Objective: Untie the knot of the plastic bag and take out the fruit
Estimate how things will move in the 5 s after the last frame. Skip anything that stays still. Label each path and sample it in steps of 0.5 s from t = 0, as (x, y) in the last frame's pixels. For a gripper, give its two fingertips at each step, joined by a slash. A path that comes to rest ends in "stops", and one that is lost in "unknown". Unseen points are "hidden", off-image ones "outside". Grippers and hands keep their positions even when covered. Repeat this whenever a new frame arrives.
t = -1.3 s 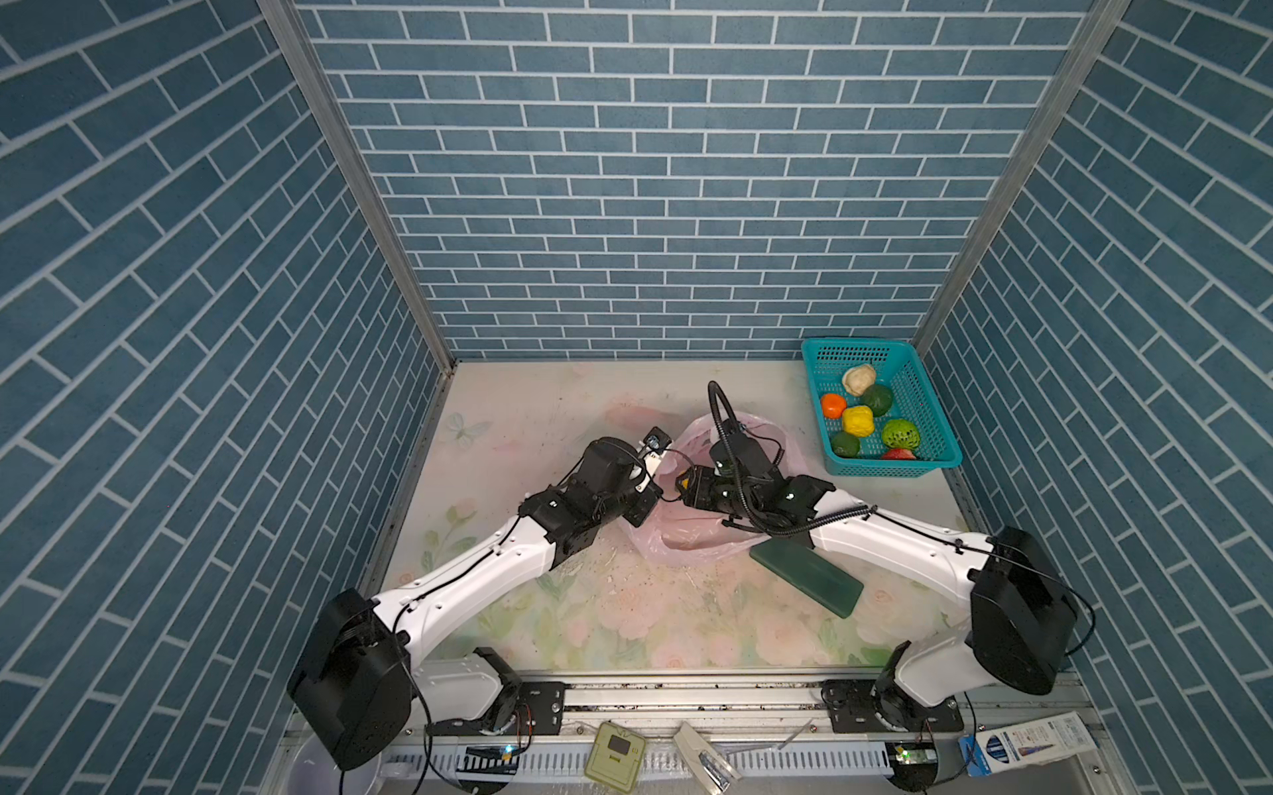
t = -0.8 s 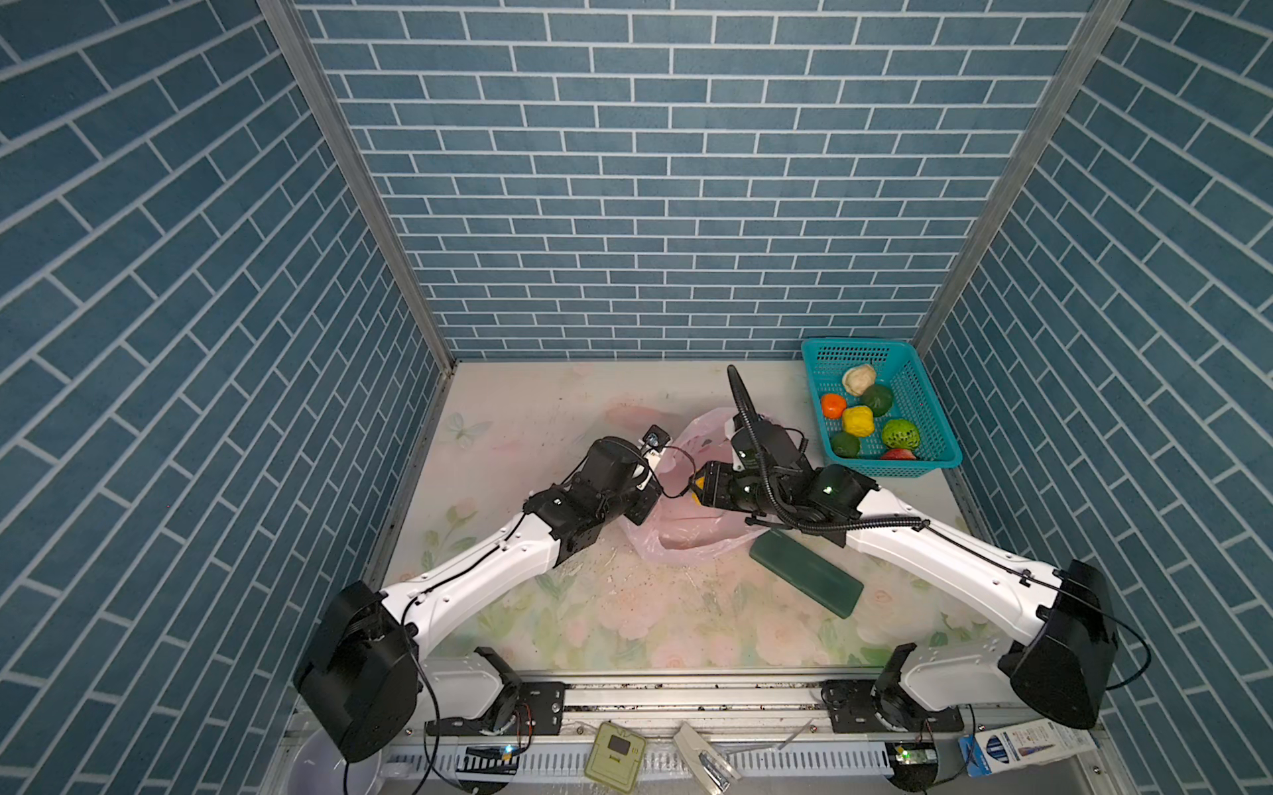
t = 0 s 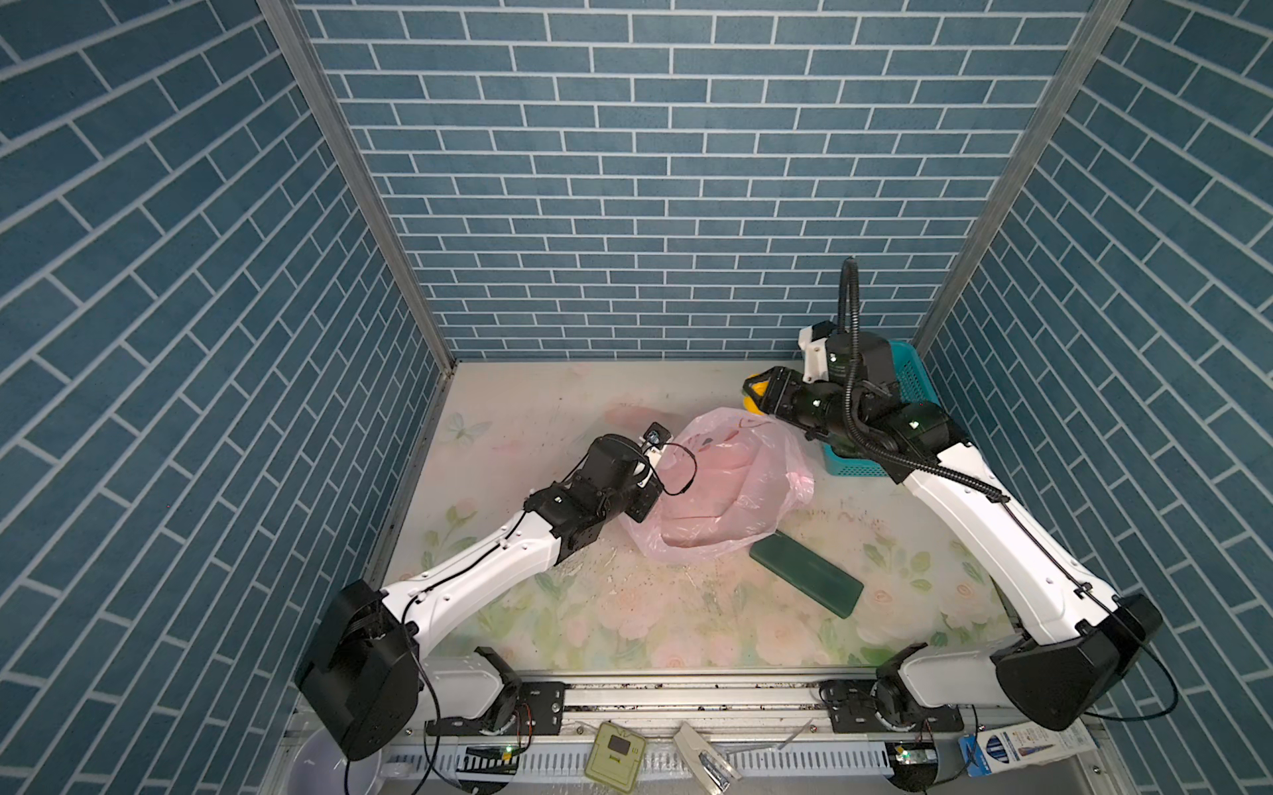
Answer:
pink plastic bag: (718, 483) (718, 483) (718, 483) (714, 481) (718, 481) (716, 476) (723, 453) stops
yellow-orange fruit: (756, 396) (847, 372) (857, 392) (847, 384) (836, 386) (828, 386) stops
left gripper: (652, 497)/(656, 501) (652, 497)/(656, 501) (652, 497)/(656, 501) (656, 497)/(660, 501) (658, 494)/(662, 498) (662, 484)/(666, 488) (669, 438)/(673, 442) (664, 422)/(668, 428) (635, 437)/(636, 450) (605, 451)/(603, 473) (575, 464)/(573, 486)
right gripper: (748, 384)/(756, 409) (841, 360)/(851, 386) (849, 380)/(863, 403) (843, 372)/(857, 394) (845, 365)/(860, 388) (838, 374)/(854, 396) (818, 416)/(831, 439) (820, 442)/(831, 465) (830, 443)/(836, 467) (841, 445)/(842, 469) (849, 461)/(846, 485)

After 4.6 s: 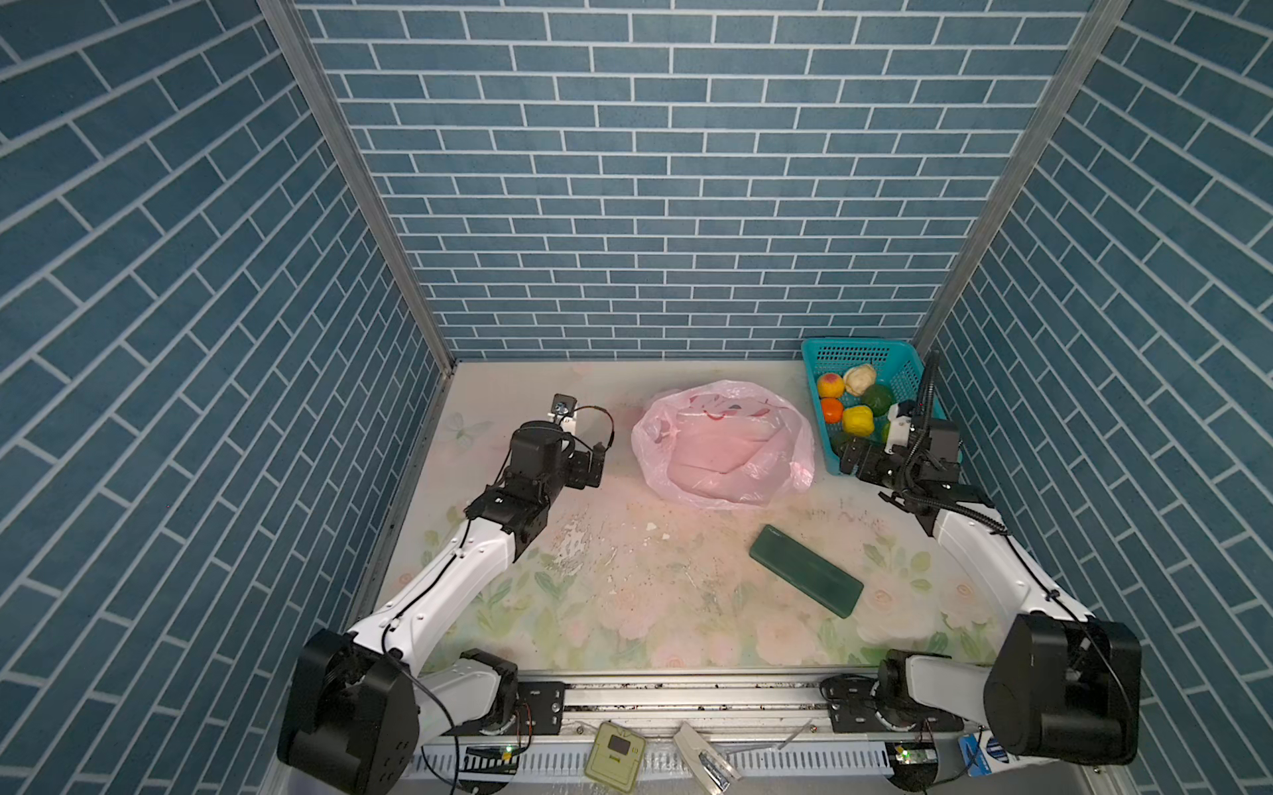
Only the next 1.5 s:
left gripper: (597, 455)/(595, 479) (567, 467)/(565, 489) (553, 459)/(551, 483) (549, 477)/(549, 501)

